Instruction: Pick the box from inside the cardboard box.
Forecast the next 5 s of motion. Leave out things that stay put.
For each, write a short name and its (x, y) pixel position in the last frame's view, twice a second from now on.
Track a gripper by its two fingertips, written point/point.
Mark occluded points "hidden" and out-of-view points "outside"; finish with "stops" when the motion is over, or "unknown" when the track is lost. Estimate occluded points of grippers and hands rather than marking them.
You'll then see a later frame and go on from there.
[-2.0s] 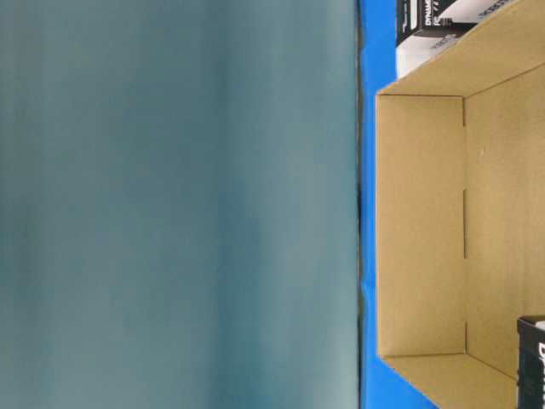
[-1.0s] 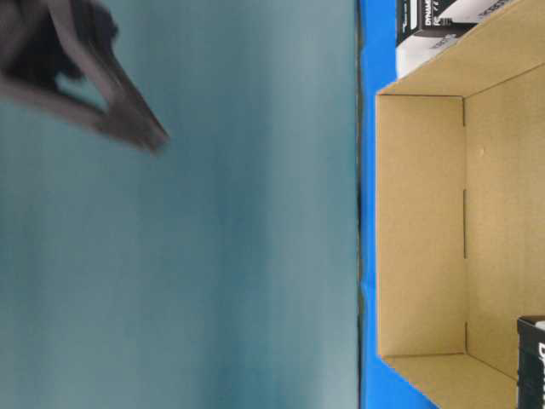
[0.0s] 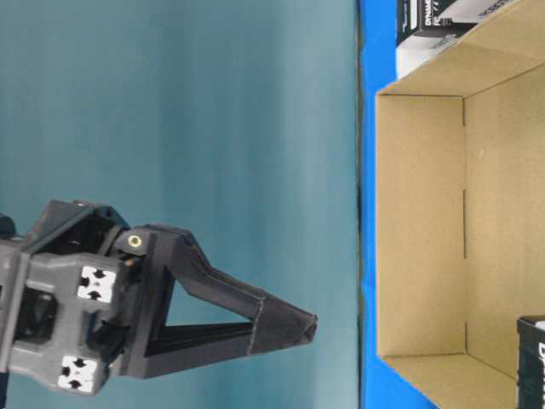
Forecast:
small black and white Dynamixel box: (543, 382) (543, 382) (543, 382) (543, 382) (543, 381) (543, 380) (539, 370) (510, 356) (491, 346) (487, 344) (487, 343)
robot's right gripper: (294, 350)/(294, 349) (349, 370)/(335, 339) outside/(402, 367) outside/(462, 377) outside/(491, 374) outside/(483, 364) (504, 407)/(458, 348) (462, 381)/(430, 329) (435, 366)/(411, 316) (425, 381)/(401, 329) (200, 372)/(223, 327)

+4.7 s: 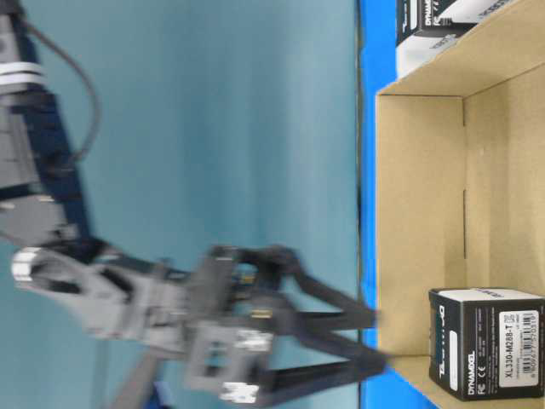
small black and white Dynamixel box: (487, 343) (487, 343) (487, 343) (487, 343) (487, 343) (487, 343) (487, 343) (487, 343) (487, 343) (430, 334) (358, 323)
robot's right gripper: (370, 389)/(358, 336) (84, 349)/(133, 312) (31, 354)/(90, 318) (178, 361)/(205, 323) (364, 361)/(347, 322) (444, 365)/(407, 331) (459, 355)/(415, 326) (470, 369)/(424, 337) (504, 378)/(451, 343) (511, 371)/(470, 345) (496, 374)/(463, 351)

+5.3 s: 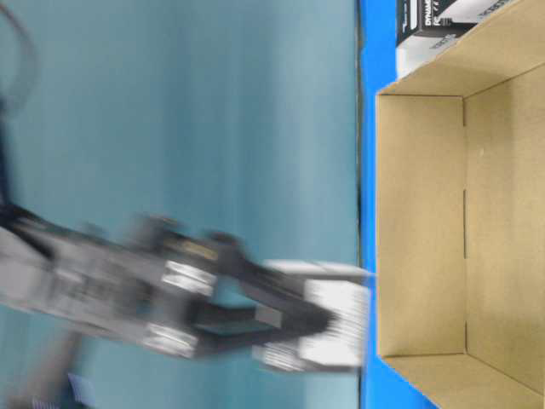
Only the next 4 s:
small black and white Dynamixel box: (313, 316) (134, 198) (37, 58) hidden hidden hidden hidden hidden hidden
robot's right gripper: (336, 350)/(325, 331) (111, 215)/(132, 214) (15, 69)/(56, 84) outside outside outside outside outside outside

